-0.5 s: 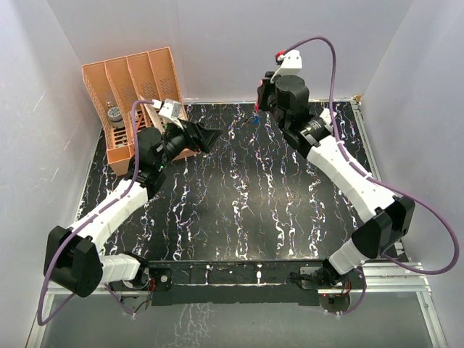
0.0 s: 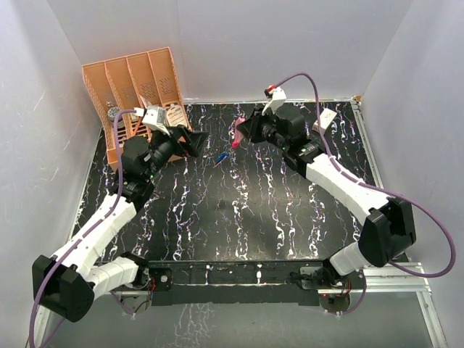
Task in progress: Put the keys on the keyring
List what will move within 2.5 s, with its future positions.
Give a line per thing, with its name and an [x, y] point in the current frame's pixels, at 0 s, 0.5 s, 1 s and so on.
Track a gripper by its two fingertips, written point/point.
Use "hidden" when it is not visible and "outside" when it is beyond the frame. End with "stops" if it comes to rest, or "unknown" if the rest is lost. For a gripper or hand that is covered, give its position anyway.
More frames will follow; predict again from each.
pink strap with keyring: [238, 133] [242, 143] [245, 152] [249, 162] [238, 167] [236, 167]
blue-headed key: [221, 158] [231, 166] [240, 173] [250, 180] [246, 171] [246, 170]
robot's left gripper: [185, 127]/[207, 131] [179, 140]/[200, 141] [181, 157]/[199, 157] [181, 173]/[198, 169] [182, 172]/[200, 168] [181, 169]/[199, 165]
robot's right gripper: [238, 125]/[240, 125] [258, 117]/[261, 117] [253, 138]/[255, 138] [248, 154]/[252, 154] [252, 132]/[269, 132] [276, 127]/[301, 133]

